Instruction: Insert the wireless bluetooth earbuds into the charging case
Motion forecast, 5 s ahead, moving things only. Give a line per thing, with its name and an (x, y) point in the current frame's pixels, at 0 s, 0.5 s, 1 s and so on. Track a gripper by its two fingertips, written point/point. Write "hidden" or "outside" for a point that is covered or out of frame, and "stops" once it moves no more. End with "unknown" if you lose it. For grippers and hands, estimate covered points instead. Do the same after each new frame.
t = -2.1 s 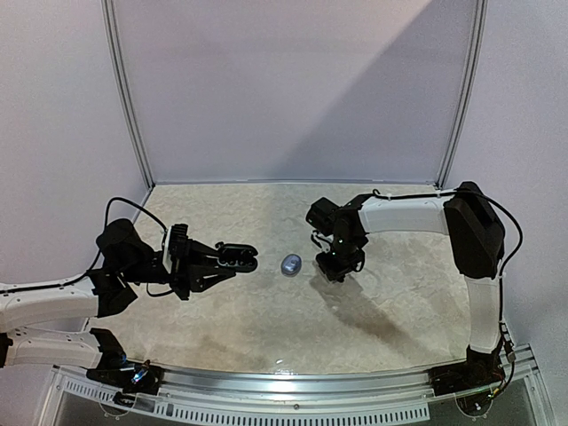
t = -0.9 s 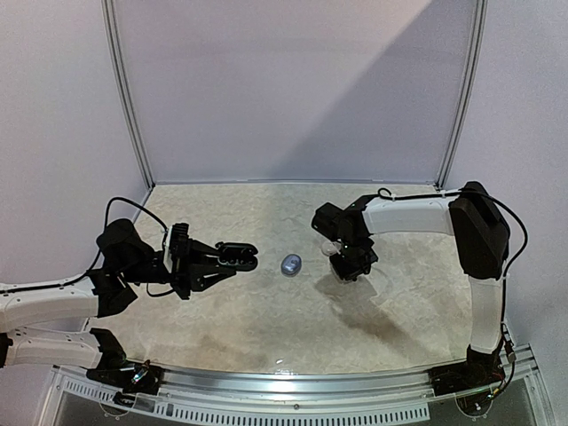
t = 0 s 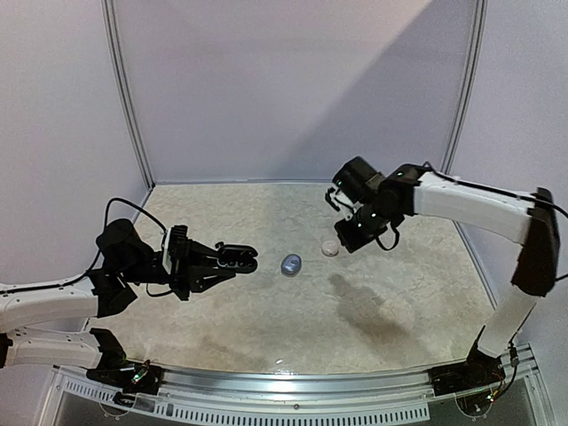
black charging case: (237, 258) (238, 260) (235, 275) (235, 268) (236, 264) (236, 263) (237, 263) (237, 259) (237, 252) (227, 226) (210, 192)
black earbud: hidden (268, 219) (243, 256) (226, 269) (226, 266) (227, 266) (227, 266) hidden hidden hidden hidden
robot's left gripper: (235, 260)/(234, 271) (236, 260)/(234, 273) (233, 274)/(231, 287) (234, 268)/(231, 280) (234, 265)/(232, 277) (234, 264)/(232, 276) (234, 264)/(232, 276) (235, 262)/(233, 274) (235, 257)/(234, 268) (230, 238)/(231, 246) (207, 201)/(209, 206)
robot's right gripper: (345, 243)/(346, 243) (274, 220)/(274, 219) (248, 258)/(248, 256) (240, 273)/(240, 271) (244, 269)/(244, 267) (245, 261)/(245, 260) (247, 265)/(247, 263) (247, 264)/(247, 256) (246, 265)/(247, 249) (260, 209)/(275, 179) (246, 208)/(264, 192)

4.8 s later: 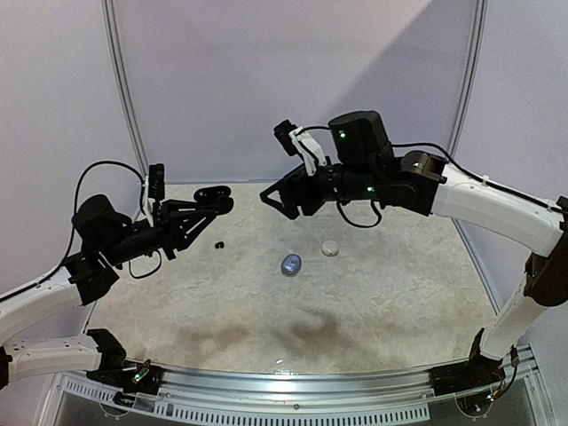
black charging case: (214, 201) (205, 182) (199, 172) (200, 173) (200, 173) (199, 172) (199, 171) (198, 171) (198, 170) (199, 173) (203, 185)
robot's left gripper: (211, 206)/(213, 211) (198, 180)/(197, 186) (199, 181)/(197, 187) (199, 182)/(197, 188) (199, 182)/(197, 188) (199, 181)/(197, 188) (199, 179)/(197, 186) (198, 178)/(197, 185) (199, 179)/(197, 186) stops
robot's right gripper: (261, 198)/(283, 181) (222, 198)/(235, 179) (208, 196)/(214, 186) (206, 195)/(212, 184) (206, 195)/(212, 183) (205, 194)/(212, 181) (205, 186)/(210, 177) (204, 191)/(210, 181) stops

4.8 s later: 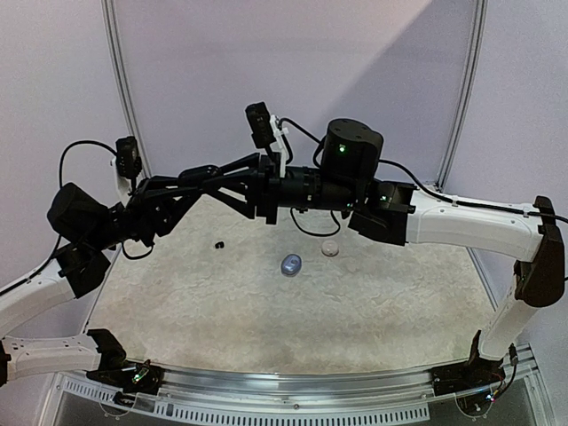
black charging case: (201, 178) (207, 197) (214, 212) (214, 213) (216, 217) (215, 218) (214, 219) (214, 218) (216, 216) (222, 211) (250, 198)
robot's left gripper: (200, 182)/(198, 189) (204, 194)/(203, 205) (213, 217)/(211, 229) (212, 216)/(210, 227) (213, 221)/(211, 231) (213, 222)/(210, 232) (212, 222)/(209, 234) (213, 221)/(210, 232) (212, 212)/(209, 232) (213, 207)/(209, 237) (213, 212)/(216, 234)
robot's right gripper: (204, 188)/(208, 178) (205, 200)/(212, 188) (207, 208)/(215, 196) (210, 204)/(220, 192) (220, 201)/(228, 192) (222, 207)/(226, 201) (222, 209)/(224, 205) (223, 207)/(225, 204) (223, 206)/(225, 203) (228, 199)/(230, 195) (257, 187)/(259, 183)

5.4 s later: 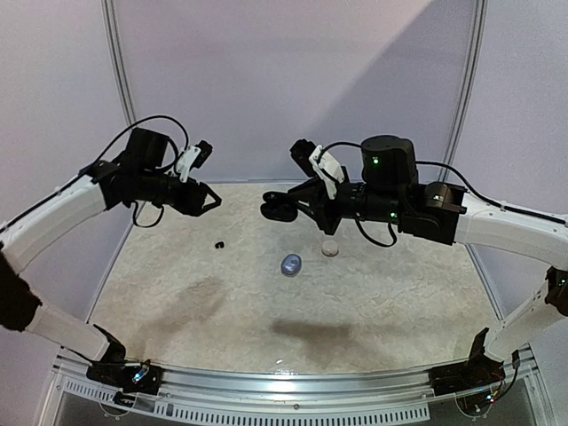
black earbud: (219, 245) (219, 245) (219, 245) (219, 245) (220, 248) (221, 250) (222, 253) (224, 257) (225, 255) (223, 237) (224, 205)
robot's left gripper: (205, 195)/(219, 202) (206, 225)/(217, 228) (211, 231)/(219, 235) (212, 237)/(219, 241) (212, 242)/(219, 245) (217, 246)/(219, 247) (219, 249)/(220, 249) (220, 255)/(223, 257) (221, 259)/(223, 261) (217, 234)/(219, 235) (218, 208)/(218, 211)
robot's right gripper: (287, 198)/(289, 194) (295, 192)/(297, 189) (291, 201)/(293, 197) (291, 202)/(293, 198) (291, 201)/(293, 198) (292, 202)/(294, 198) (294, 200)/(296, 196) (295, 199)/(297, 195) (296, 197)/(298, 194) (298, 201)/(300, 198) (282, 196)/(283, 191)

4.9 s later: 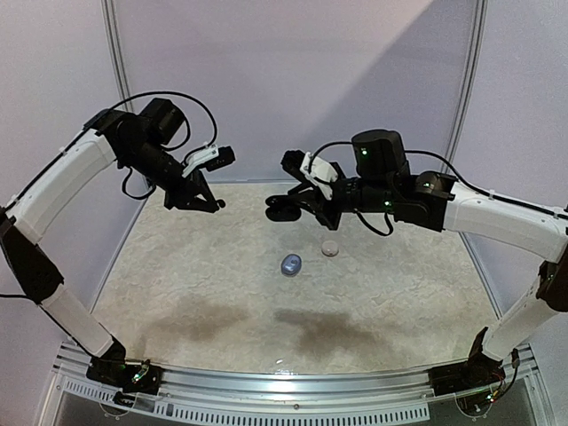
black charging case: (283, 209) (261, 209) (257, 209) (247, 208) (246, 207) (244, 204) (245, 207) (245, 211) (245, 211) (243, 210) (250, 194)
black earbud: (221, 204) (239, 207) (243, 209) (232, 214) (232, 212) (232, 207) (233, 210) (234, 213) (235, 214) hidden hidden
robot's left gripper: (215, 207)/(216, 210) (232, 209)/(231, 213) (237, 208)/(237, 213) (223, 220)/(223, 225) (224, 215)/(224, 219) (225, 207)/(225, 211) (225, 207)/(225, 211) (227, 212)/(227, 217) (229, 212)/(228, 224) (225, 204)/(222, 226) (196, 200)/(198, 234)
robot's right gripper: (288, 200)/(289, 196) (263, 202)/(265, 197) (259, 202)/(260, 197) (254, 197)/(255, 193) (249, 199)/(250, 195) (248, 196)/(249, 191) (246, 199)/(247, 195) (246, 203)/(248, 198) (247, 204)/(249, 199) (247, 201)/(249, 196) (257, 186)/(259, 181)

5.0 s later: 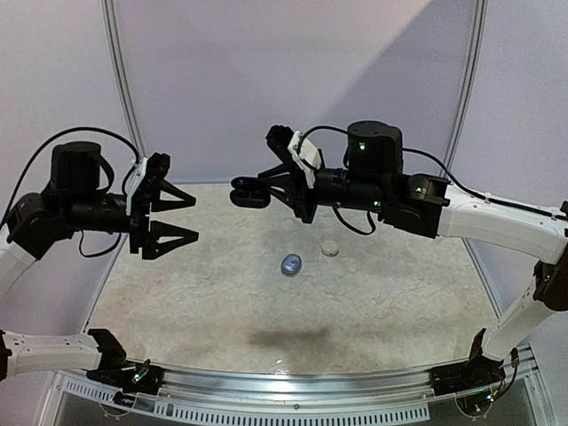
black charging case: (250, 193) (241, 195) (240, 191) (238, 189) (239, 190) (241, 196) (242, 208) (240, 216) (242, 223) (257, 248) (257, 255)
robot's left gripper: (197, 202)/(199, 235) (229, 178)/(228, 201) (233, 196)/(230, 218) (233, 198)/(232, 206) (233, 196)/(232, 205) (234, 198)/(234, 208) (234, 211)/(234, 223) (233, 212)/(233, 223) (233, 226)/(237, 227) (251, 252)/(256, 248) (226, 259)/(249, 245)
robot's right gripper: (257, 184)/(259, 180) (247, 186)/(249, 181) (246, 180)/(248, 175) (245, 179)/(247, 174) (245, 179)/(247, 173) (254, 173)/(261, 155) (241, 160)/(252, 144) (237, 199)/(248, 182) (313, 182)/(333, 172) (363, 231)/(387, 228) (372, 219)/(407, 226)

